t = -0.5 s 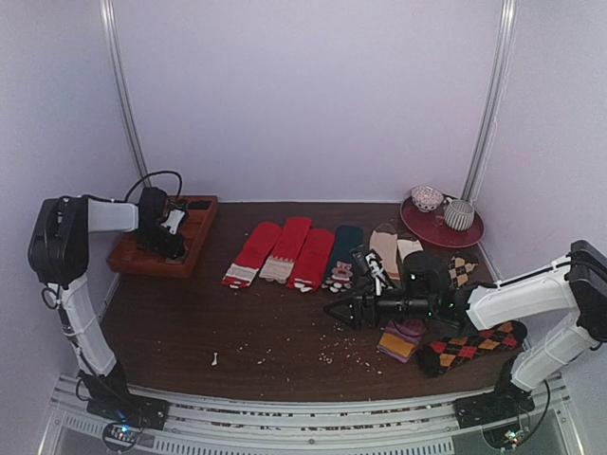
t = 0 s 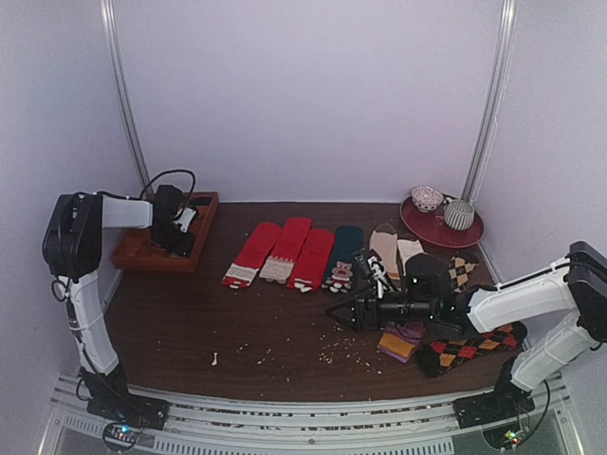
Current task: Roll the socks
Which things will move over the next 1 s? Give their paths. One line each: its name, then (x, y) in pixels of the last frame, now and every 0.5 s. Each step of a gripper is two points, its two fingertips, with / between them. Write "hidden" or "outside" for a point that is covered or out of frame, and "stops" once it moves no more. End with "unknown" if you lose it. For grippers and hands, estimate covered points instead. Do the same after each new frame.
left gripper: (183, 256)/(191, 247) (188, 255)/(196, 242) (187, 237)/(196, 226)

